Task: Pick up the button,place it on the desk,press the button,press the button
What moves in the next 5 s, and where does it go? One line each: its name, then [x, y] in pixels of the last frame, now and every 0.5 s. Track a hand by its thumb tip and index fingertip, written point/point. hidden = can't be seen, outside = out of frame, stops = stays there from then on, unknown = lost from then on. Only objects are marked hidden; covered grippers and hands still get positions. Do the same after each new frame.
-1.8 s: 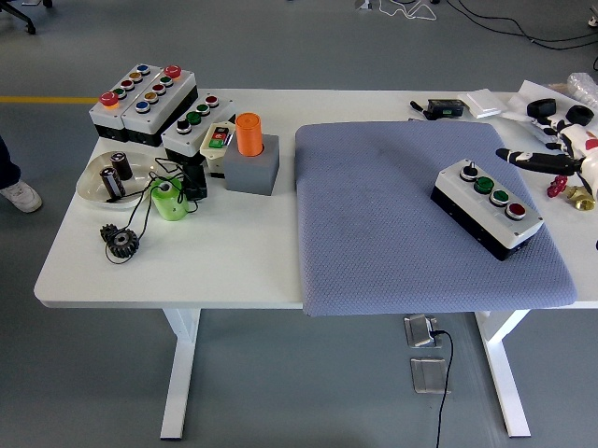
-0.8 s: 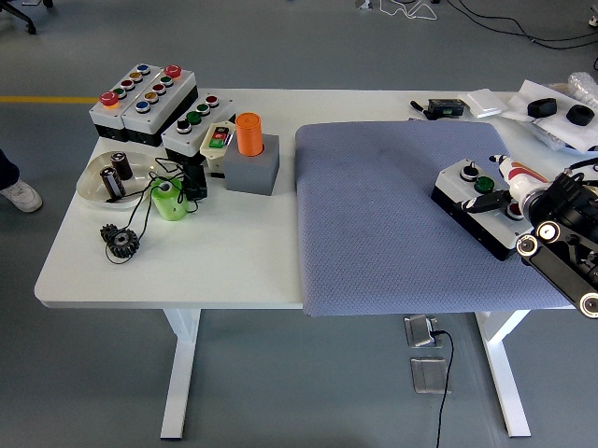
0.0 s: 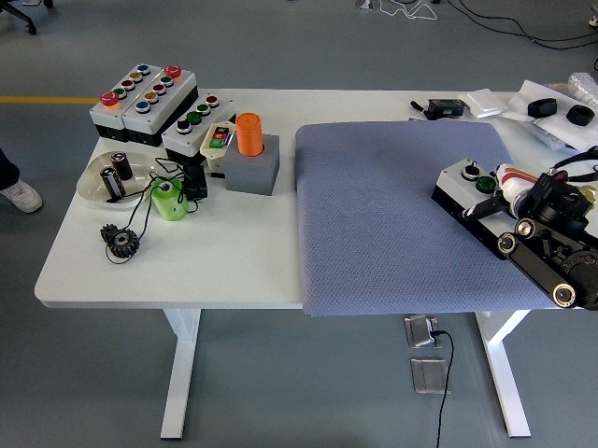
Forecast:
white and black four-button control box: [489, 209] [496, 209] [478, 183] [435, 187] [423, 204] [414, 218] [415, 226] [421, 230] [423, 233] stops
five-fingered robot hand: [464, 216]/[491, 175] [474, 217]/[499, 175] [452, 194]/[486, 149] [414, 205]/[428, 150] [408, 226]/[407, 171] [404, 242]/[392, 186] [405, 250]/[392, 195] [409, 254]/[395, 200] [412, 254]/[394, 196] [417, 256]/[394, 190] [433, 255]/[412, 189]

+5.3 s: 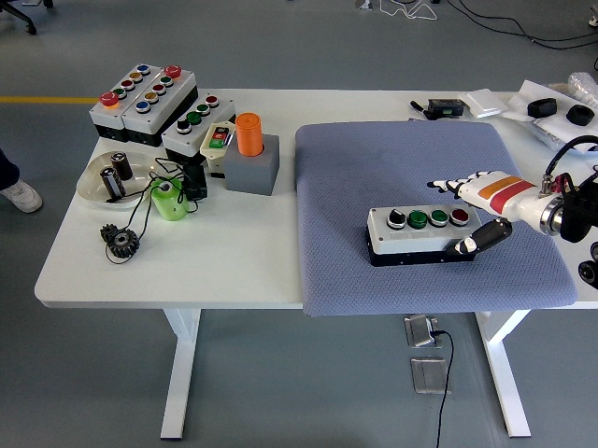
five-fingered robot hand: [447, 251]/[428, 185] [439, 234]/[425, 159] [462, 215]/[456, 172] [463, 228]/[456, 205] [461, 232]/[454, 212] [462, 235]/[455, 215] [462, 237]/[456, 217] [444, 227]/[439, 210] [440, 235]/[435, 216] [443, 244]/[438, 223] [450, 239]/[444, 221]

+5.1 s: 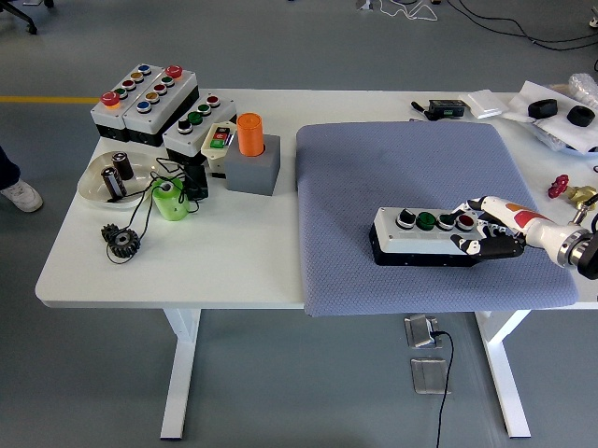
five-fingered robot hand: [451, 237]/[446, 220] [441, 240]/[435, 220] [450, 189]/[445, 172] [453, 191]/[454, 147] [454, 194]/[460, 131] [455, 196]/[460, 131] [445, 189]/[452, 123] [440, 175]/[451, 115] [469, 156]/[470, 107] [535, 130]/[517, 100] [570, 117]/[546, 103]

